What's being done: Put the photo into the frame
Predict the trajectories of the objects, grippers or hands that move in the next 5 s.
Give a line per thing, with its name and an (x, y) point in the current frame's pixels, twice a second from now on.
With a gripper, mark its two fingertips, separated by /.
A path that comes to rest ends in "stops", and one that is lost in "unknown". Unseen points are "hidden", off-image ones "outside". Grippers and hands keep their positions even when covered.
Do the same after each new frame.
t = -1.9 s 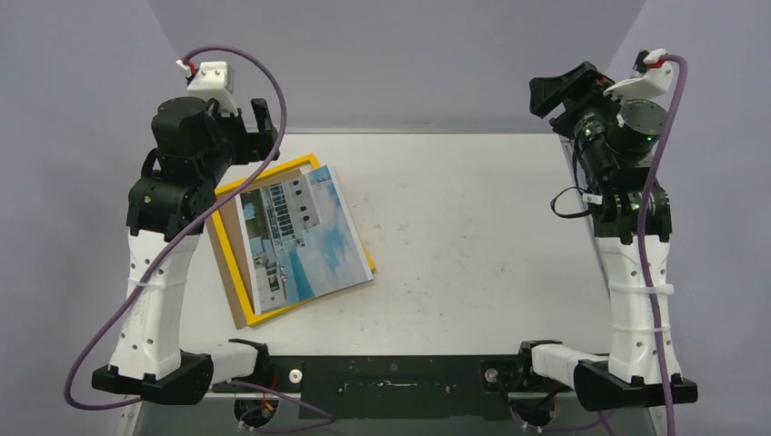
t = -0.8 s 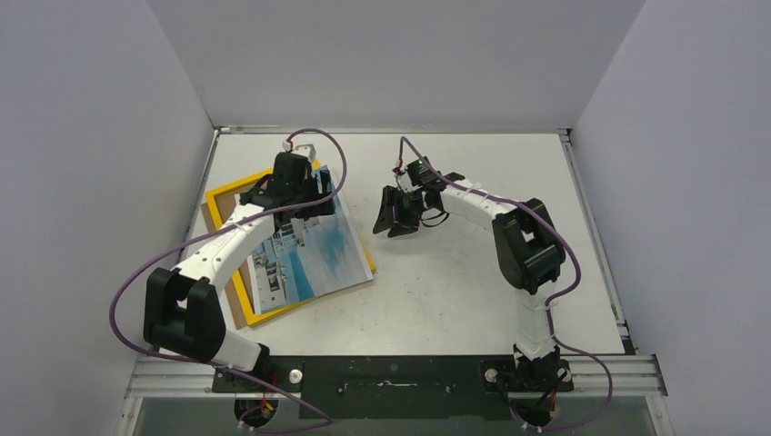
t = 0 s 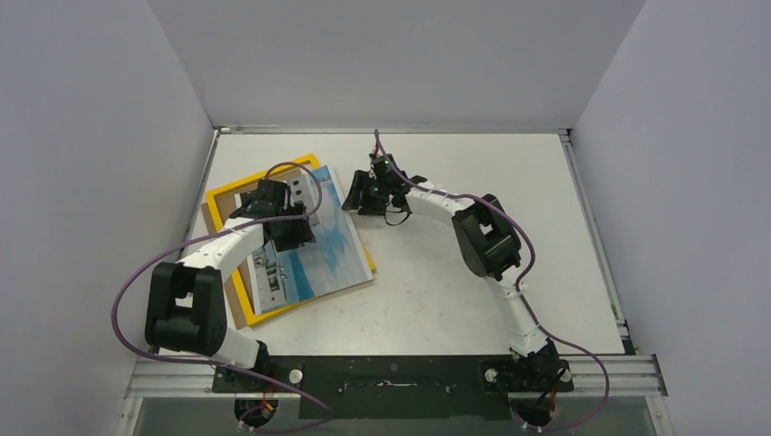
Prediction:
photo of building and sky: (299, 238) (299, 238) (298, 236) (298, 236) (350, 195) (414, 167) (467, 181) (490, 185) (503, 190) stops
robot's left gripper: (298, 244)/(314, 239) (295, 253)/(310, 247) (300, 248)/(313, 243) (301, 248)/(314, 242) (292, 208)/(320, 198) (288, 204)/(317, 197) (290, 208)/(319, 201) (291, 211)/(320, 204) (291, 213)/(319, 206) (289, 206)/(317, 199) (286, 205)/(314, 195)
robot's right gripper: (343, 208)/(358, 212) (332, 205)/(342, 209) (327, 204)/(335, 208) (333, 208)/(335, 209) (357, 179)/(359, 180) (449, 139)/(451, 140) (515, 178)/(516, 179) (540, 186)/(542, 188) (551, 192)/(561, 199) (556, 169)/(580, 183) (435, 164)/(458, 170)

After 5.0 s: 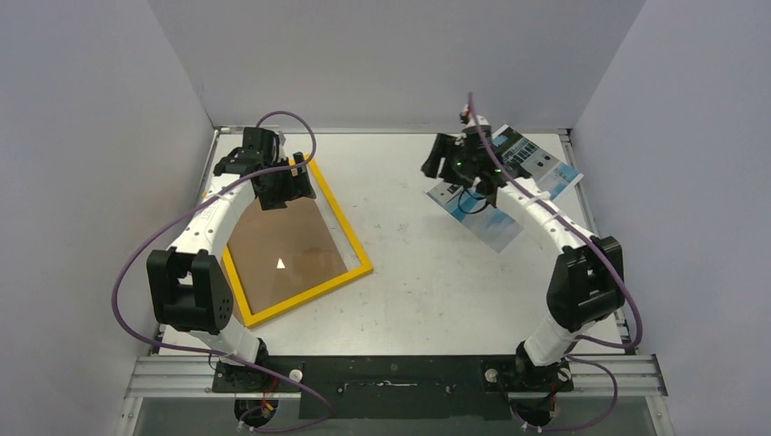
robot's left gripper: (286, 205)/(314, 195) (277, 210)/(303, 198) (266, 212)/(293, 198) (275, 215)/(301, 199) (301, 203)/(323, 183) (319, 206)/(336, 186) (336, 205)/(348, 192) (344, 204)/(349, 198) (340, 200)/(344, 194) (335, 193)/(340, 188) (333, 189)/(338, 183)
robot's right gripper: (423, 169)/(446, 174) (347, 225)/(368, 222) (346, 248)/(362, 241) (354, 249)/(361, 245) (354, 236)/(362, 232) (358, 239)/(366, 235) (357, 235)/(365, 231) (355, 237)/(363, 233) (337, 226)/(361, 218) (341, 209)/(362, 210) (328, 209)/(333, 211)

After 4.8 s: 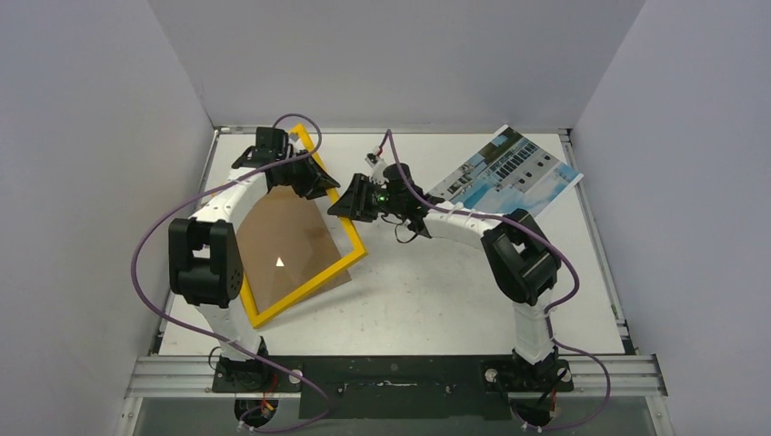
yellow wooden picture frame: (283, 224) (283, 223) (287, 214) (346, 188) (408, 164) (443, 174) (449, 185) (415, 195) (396, 202) (384, 210) (380, 216)
robot's left gripper: (334, 190)/(339, 185) (326, 187)/(335, 178) (289, 146)/(316, 134) (279, 151)/(308, 139) (280, 155)/(308, 142) (284, 162)/(311, 148) (280, 161)/(307, 147) (274, 159)/(301, 144) (260, 150)/(287, 134) (265, 168)/(291, 151) (270, 176)/(295, 158)
robot's right gripper: (330, 211)/(339, 213) (327, 206)/(332, 208) (325, 187)/(330, 191) (368, 148)/(374, 152) (429, 146)/(438, 148) (466, 145)/(477, 144) (436, 173)/(446, 168) (384, 202)/(393, 197) (352, 228)/(361, 223) (342, 252)/(350, 249) (330, 258)/(338, 255)

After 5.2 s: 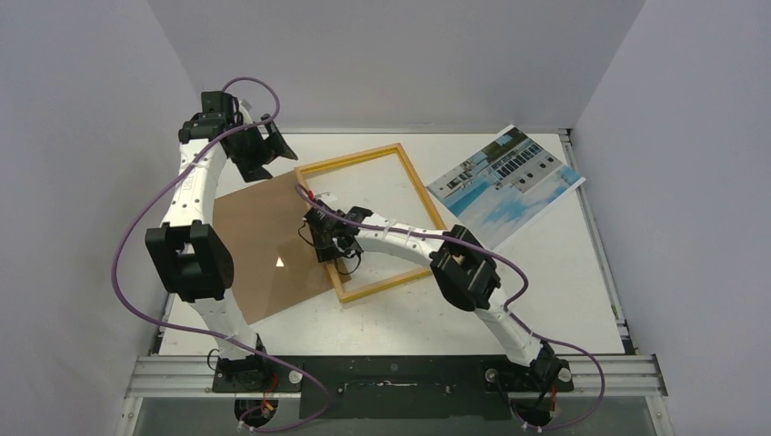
yellow wooden picture frame: (377, 218) (377, 219) (377, 219) (377, 219) (377, 220) (376, 221) (393, 226) (405, 240) stops
robot's left gripper: (272, 175)/(296, 157) (268, 178)/(293, 160) (269, 197)/(294, 180) (295, 213)/(319, 199) (300, 221)/(325, 209) (302, 229)/(324, 218) (302, 228)/(325, 217) (301, 228)/(324, 217) (298, 229)/(321, 218) (298, 228)/(321, 218) (289, 224)/(310, 214)
robot's right gripper: (322, 257)/(332, 254) (322, 254)/(333, 251) (380, 188)/(400, 188) (428, 197)/(446, 197) (425, 204)/(440, 201) (429, 208)/(437, 206) (449, 211)/(456, 210) (465, 239)/(472, 238) (467, 234)/(474, 234) (461, 242)/(468, 242) (454, 218)/(477, 217)

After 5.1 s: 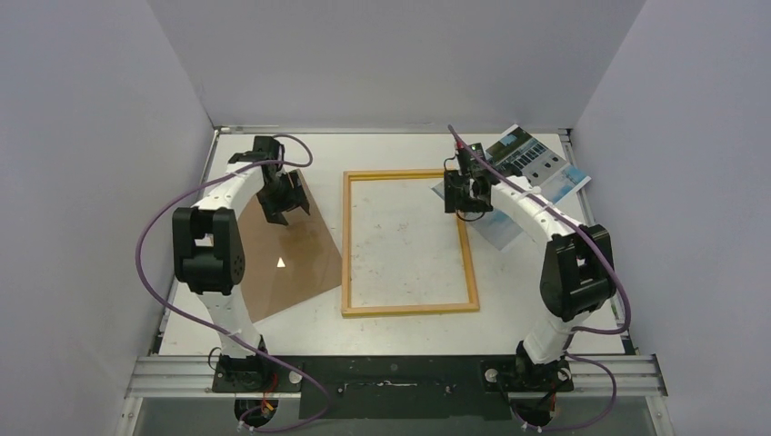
robot's left gripper: (288, 223)/(308, 213) (288, 239)/(299, 232) (288, 249)/(295, 244) (286, 249)/(293, 244) stops
robot's right gripper: (450, 212)/(472, 211) (351, 214)/(364, 213) (320, 238)/(329, 238) (332, 238)/(343, 239) (329, 237)/(347, 237) (327, 241)/(345, 240) (323, 252)/(340, 252) (319, 244)/(335, 247) (310, 235)/(324, 241) (311, 238)/(321, 243) (307, 234)/(315, 238)

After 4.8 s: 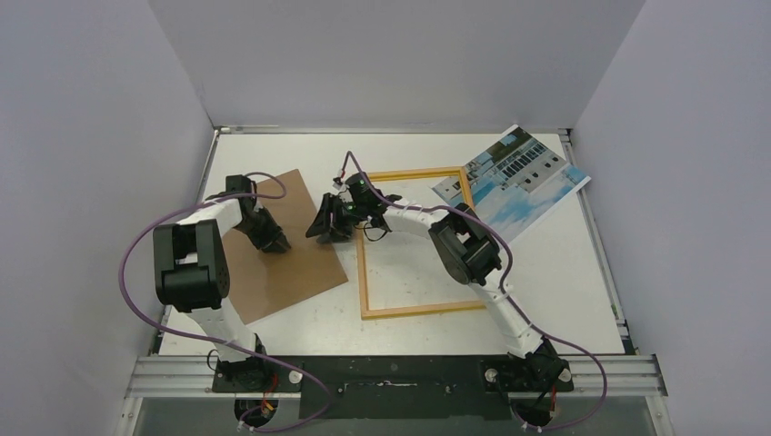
yellow wooden picture frame: (419, 241) (419, 241) (419, 241) (419, 241) (419, 241) (418, 241) (417, 241) (415, 241) (405, 239) stops
clear plastic sheet: (272, 243) (272, 242) (281, 226) (330, 181) (396, 150) (436, 146) (477, 142) (512, 138) (482, 136) (434, 142) (380, 174)
robot's left gripper: (284, 250)/(289, 246) (280, 252)/(288, 245) (258, 221)/(281, 204) (241, 191)/(263, 167) (272, 213)/(290, 191) (337, 229)/(354, 218) (351, 229)/(362, 225) (349, 226)/(354, 225) (339, 222)/(344, 221) (311, 187)/(326, 176) (260, 193)/(277, 173)
robot's right gripper: (306, 236)/(316, 241) (313, 239)/(315, 239) (311, 213)/(312, 214) (346, 156)/(347, 157) (415, 126)/(416, 128) (485, 121)/(488, 122) (498, 124)/(501, 126) (497, 129)/(499, 130) (487, 128)/(489, 129) (450, 129)/(452, 130) (377, 149)/(379, 150)

